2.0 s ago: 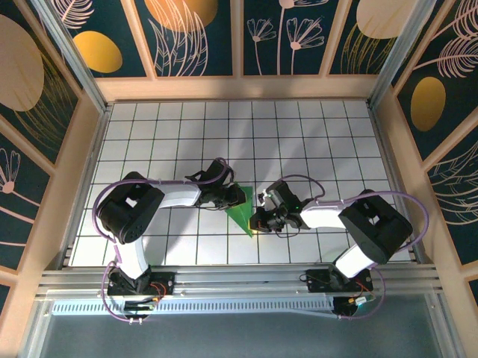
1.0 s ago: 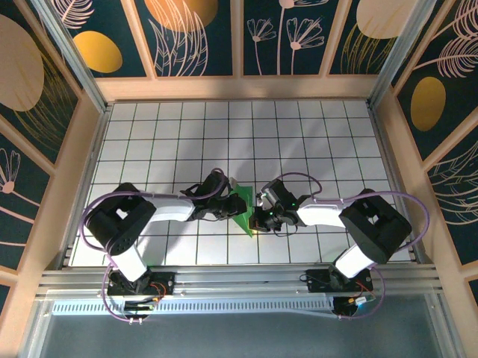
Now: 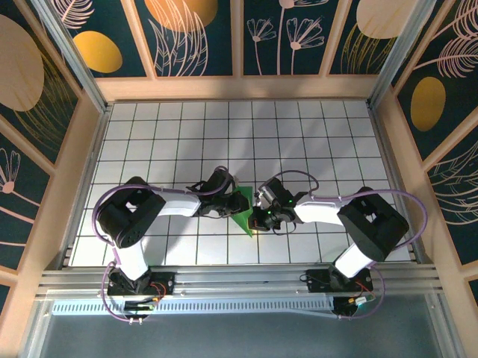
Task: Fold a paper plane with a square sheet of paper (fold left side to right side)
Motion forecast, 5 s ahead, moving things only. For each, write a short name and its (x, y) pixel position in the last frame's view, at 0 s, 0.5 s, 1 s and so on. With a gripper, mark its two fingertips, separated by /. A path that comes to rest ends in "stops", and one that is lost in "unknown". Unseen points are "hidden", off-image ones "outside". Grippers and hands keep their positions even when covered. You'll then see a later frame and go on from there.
robot's left gripper: (245, 208)/(248, 207) (238, 195)/(241, 194) (233, 184)/(236, 183) (225, 174)/(228, 173) (238, 192)/(240, 191) (240, 197)/(242, 197) stops
robot's right gripper: (250, 228)/(250, 228) (249, 228)/(250, 228) (248, 225)/(248, 225) (248, 225)/(248, 225) (248, 225)/(248, 225) (248, 225)/(248, 225) (249, 211)/(249, 211) (241, 211)/(241, 211) (239, 212)/(239, 212) (239, 215)/(239, 215) (241, 223)/(241, 223)

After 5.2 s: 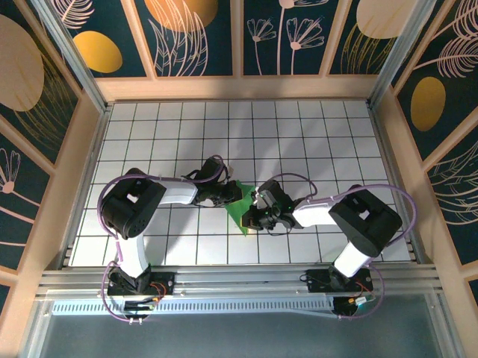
green folded paper: (240, 204) (240, 204) (240, 204) (240, 204) (240, 204) (240, 204) (240, 204) (239, 203) (239, 197) (240, 175) (239, 176)
robot's left gripper: (240, 198)/(241, 198) (240, 198)/(241, 197) (240, 198)/(241, 197) (240, 198)/(241, 197) (240, 198)/(241, 197) (240, 197)/(243, 195) (228, 166)/(236, 163) (210, 183)/(219, 179) (208, 180)/(219, 175) (218, 160)/(226, 159) (229, 165)/(235, 165)
robot's right gripper: (242, 225)/(242, 225) (243, 226)/(243, 226) (242, 230)/(242, 230) (243, 232)/(243, 232) (244, 238)/(244, 238) (256, 218)/(258, 219) (256, 200)/(264, 203) (243, 193)/(250, 195) (244, 191)/(245, 191) (248, 173)/(248, 173) (246, 174)/(246, 174)

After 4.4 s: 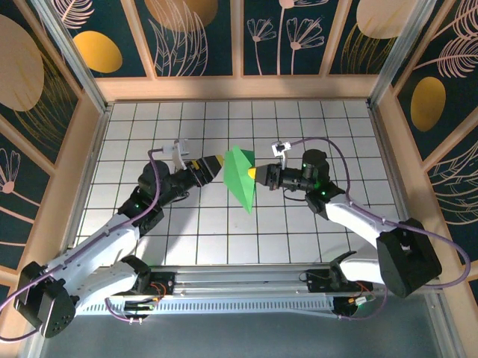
green folded paper: (240, 175) (239, 176) (238, 177) (236, 177) (237, 176) (238, 177) (239, 171) hidden hidden (252, 198) (252, 198)
robot's left gripper: (212, 160)/(221, 158) (228, 164)/(234, 164) (232, 165)/(234, 165) (233, 164)/(233, 164) (233, 162)/(233, 162) (234, 163)/(234, 163) (229, 163)/(234, 162) (174, 161)/(186, 155) (156, 168)/(169, 160) (159, 169)/(172, 161) (165, 169)/(180, 161)
robot's right gripper: (249, 172)/(249, 172) (246, 173)/(246, 173) (245, 175)/(245, 175) (249, 175)/(251, 174) (249, 197)/(255, 196) (243, 188)/(244, 187) (245, 184)/(245, 184) (238, 170)/(239, 170) (256, 195)/(256, 195) (249, 205)/(254, 201) (234, 201)/(257, 192)

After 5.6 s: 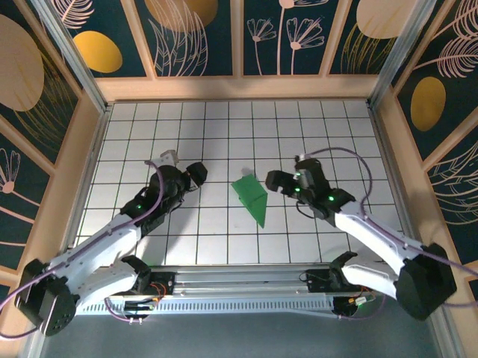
green folded paper: (252, 198) (252, 198) (252, 198) (250, 192) (248, 188) (247, 196) (249, 202) (250, 203) (252, 207) (255, 206) (257, 207)
robot's left gripper: (188, 173)/(201, 166) (222, 190)/(233, 184) (234, 192)/(244, 186) (241, 190)/(241, 190) (240, 178)/(240, 178) (240, 187)/(240, 187) (241, 191)/(241, 191) (235, 193)/(242, 194) (215, 191)/(227, 194) (247, 209)/(259, 217) (250, 214)/(263, 224)
robot's right gripper: (269, 178)/(291, 184) (292, 186)/(304, 201) (294, 184)/(305, 199) (294, 184)/(305, 198) (275, 189)/(285, 193) (254, 197)/(259, 196) (253, 189)/(257, 187) (256, 188)/(256, 188) (259, 192)/(259, 192) (264, 193)/(264, 193) (264, 194)/(264, 194)

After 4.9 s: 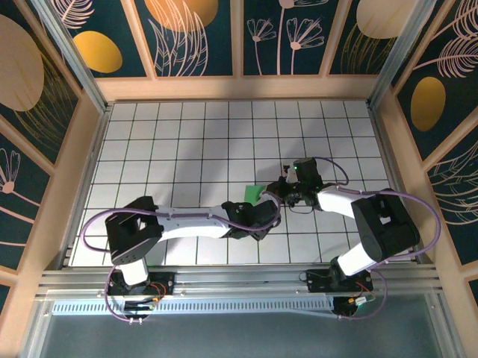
green folded paper: (257, 207) (258, 207) (258, 207) (259, 206) (261, 206) (266, 204) (270, 204) stops
robot's left gripper: (252, 215)/(264, 225) (250, 215)/(259, 222) (253, 217)/(255, 218) (255, 218)/(255, 218) (262, 212)/(262, 212) (266, 211)/(266, 211) (269, 212)/(269, 212) stops
robot's right gripper: (264, 194)/(264, 194) (264, 194)/(264, 195) (265, 192)/(268, 194) (293, 181)/(302, 189) (298, 189)/(308, 198) (286, 196)/(294, 202) (280, 196)/(288, 202) (276, 198)/(283, 204) (274, 199)/(281, 204) (272, 196)/(279, 202) (270, 197)/(277, 202)

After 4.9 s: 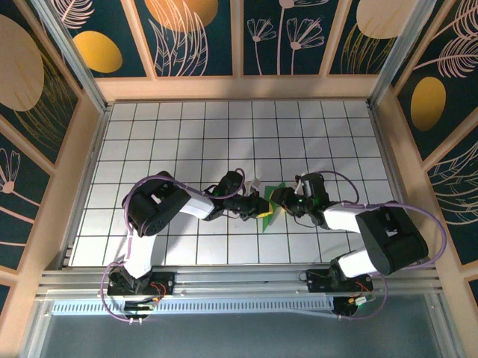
robot's left gripper: (272, 211)/(272, 211) (270, 213)/(272, 212) (260, 207)/(264, 204) (262, 206)/(267, 202) (264, 205)/(265, 204) (263, 205)/(263, 205) (263, 205)/(263, 205) (262, 204)/(262, 204) stops

